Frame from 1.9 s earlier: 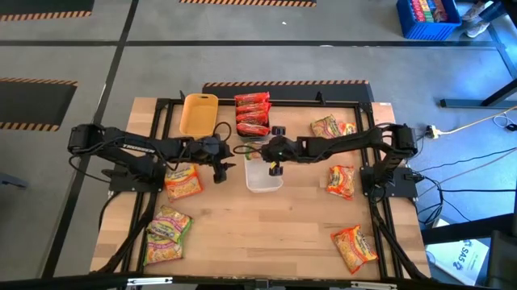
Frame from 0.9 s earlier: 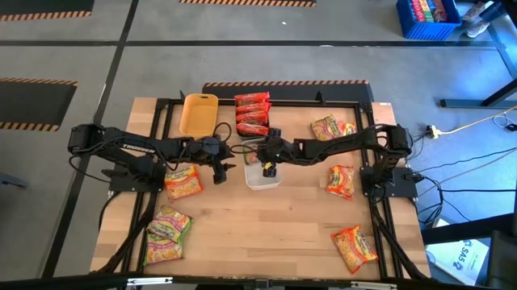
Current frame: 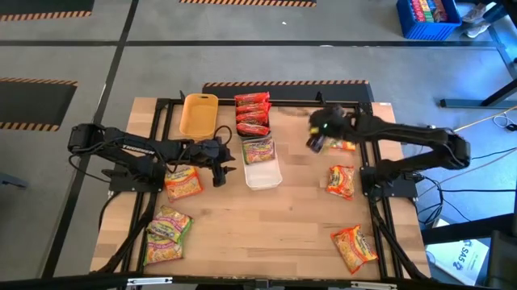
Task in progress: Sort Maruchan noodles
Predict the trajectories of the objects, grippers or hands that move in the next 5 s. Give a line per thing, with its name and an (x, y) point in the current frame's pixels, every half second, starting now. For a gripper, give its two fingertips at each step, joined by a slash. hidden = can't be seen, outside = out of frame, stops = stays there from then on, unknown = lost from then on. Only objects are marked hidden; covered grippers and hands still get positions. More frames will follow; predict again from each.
green noodle packet: (326, 132) (315, 138) (305, 145) (298, 147) (297, 156) (295, 176) (290, 199) (274, 209) (264, 213) stops
robot's left gripper: (235, 160)/(236, 169) (237, 159)/(238, 168) (237, 159)/(238, 168) (237, 159)/(238, 168) (237, 159)/(238, 168) (237, 169)/(237, 178) (235, 187)/(234, 196) (239, 195)/(239, 204) (247, 203)/(245, 213) (253, 217)/(251, 226) (252, 222)/(250, 231)
robot's right gripper: (309, 130)/(315, 122) (338, 119)/(345, 115) (321, 132)/(327, 127) (300, 146)/(303, 139) (302, 160)/(305, 152) (303, 188)/(305, 179) (297, 209)/(299, 200) (274, 219)/(275, 210) (272, 207)/(274, 197) (278, 199)/(281, 192) (270, 209)/(276, 198)

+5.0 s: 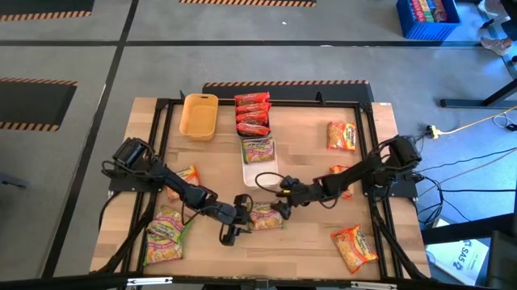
green noodle packet: (265, 216) (266, 224) (266, 223) (266, 227) (266, 231) (263, 218) (258, 187) (257, 160) (258, 150) (258, 152) (259, 155)
robot's left gripper: (252, 222)/(250, 231) (252, 221)/(250, 230) (253, 219)/(251, 228) (253, 219)/(252, 228) (245, 219)/(243, 228) (232, 220)/(230, 229) (232, 218)/(229, 228) (226, 208)/(222, 218) (231, 188)/(229, 197) (234, 171)/(234, 180) (234, 170)/(234, 180)
robot's right gripper: (270, 209)/(276, 198) (267, 218)/(271, 208) (269, 220)/(274, 212) (263, 227)/(266, 219) (265, 229)/(266, 224) (266, 218)/(266, 211) (264, 186)/(266, 178) (262, 157)/(264, 149) (265, 144)/(265, 136) (266, 154)/(264, 147) (265, 161)/(263, 154)

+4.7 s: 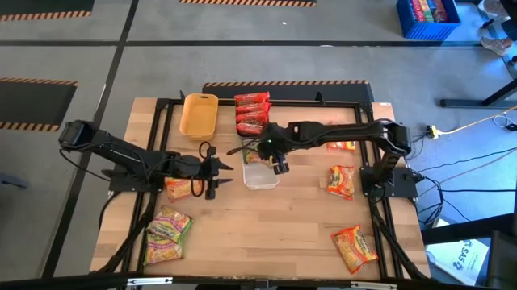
robot's left gripper: (234, 170)/(234, 180) (234, 170)/(234, 180) (234, 171)/(233, 181) (233, 171)/(233, 181) (233, 171)/(233, 181) (233, 171)/(233, 181) (233, 171)/(233, 181) (233, 171)/(233, 181) (233, 171)/(233, 181) (235, 170)/(235, 180) (246, 168)/(247, 177)
robot's right gripper: (266, 157)/(264, 150) (265, 162)/(263, 155) (261, 164)/(258, 152) (270, 167)/(268, 155) (268, 164)/(268, 154) (273, 164)/(274, 154) (271, 159)/(272, 157) (269, 148)/(269, 148) (276, 149)/(276, 147) (275, 171)/(275, 165) (271, 178)/(271, 177)

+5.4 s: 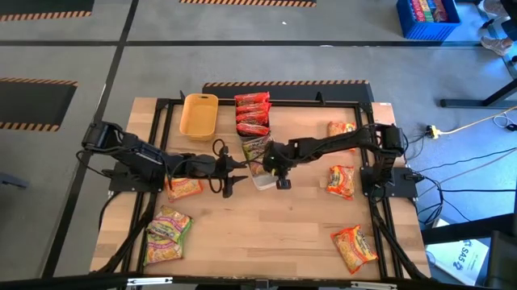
robot's left gripper: (247, 168)/(248, 176) (247, 168)/(248, 177) (246, 168)/(247, 177) (235, 164)/(237, 173) (240, 160)/(242, 168) (240, 162)/(242, 170) (232, 188)/(231, 198) (242, 206)/(240, 217) (221, 215)/(217, 230) (160, 226)/(161, 240) (158, 221)/(158, 234)
robot's right gripper: (271, 171)/(271, 171) (265, 163)/(265, 163) (266, 167)/(266, 167) (282, 162)/(282, 162) (281, 169)/(281, 169) (279, 174)/(279, 174) (277, 175)/(277, 175) (268, 196)/(268, 195) (268, 210)/(266, 200) (268, 211)/(264, 191) (265, 210)/(263, 189)

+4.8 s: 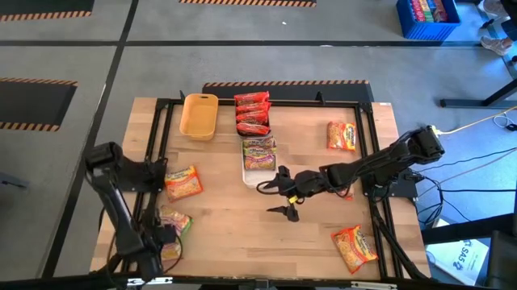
green noodle packet: (170, 224) (172, 219) (175, 214) (177, 211) (178, 210) (192, 210) (215, 210) (228, 206) (228, 208) (228, 208) (233, 184)
robot's left gripper: (155, 225)/(156, 238) (157, 210)/(159, 222) (169, 208)/(171, 220) (173, 211)/(174, 216) (174, 213)/(174, 213) (184, 211)/(184, 211) (207, 212)/(207, 212) (219, 206)/(219, 206) (219, 206)/(219, 206) (219, 203)/(220, 206) (210, 193)/(211, 202)
robot's right gripper: (267, 210)/(264, 189) (265, 210)/(263, 190) (265, 210)/(263, 190) (265, 210)/(263, 190) (262, 210)/(261, 190) (260, 206)/(260, 186) (249, 215)/(246, 193) (237, 220)/(233, 198) (236, 214)/(234, 204) (236, 212)/(235, 206) (244, 188)/(245, 182)

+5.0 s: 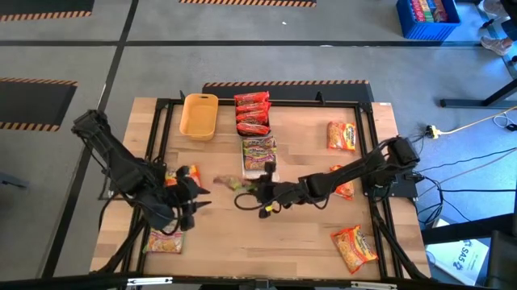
green noodle packet: (233, 184) (240, 167) (247, 151) (251, 135) (249, 126) (249, 125) (249, 124) (250, 125) (252, 137) (256, 146) (259, 149)
robot's left gripper: (210, 193)/(211, 202) (213, 175)/(216, 184) (219, 146)/(225, 159) (226, 129)/(231, 139) (235, 121)/(239, 129) (240, 119)/(244, 127) (242, 122)/(243, 124) (242, 121)/(242, 121) (243, 128)/(243, 128) (253, 148)/(253, 148) (254, 153)/(254, 153)
robot's right gripper: (244, 188)/(245, 182) (264, 159)/(266, 155) (264, 154)/(266, 151) (259, 142)/(261, 138) (256, 133)/(258, 130) (255, 134)/(257, 130) (254, 134)/(257, 131) (259, 140)/(267, 130) (280, 155)/(288, 145) (287, 172)/(292, 159) (289, 166)/(292, 154)

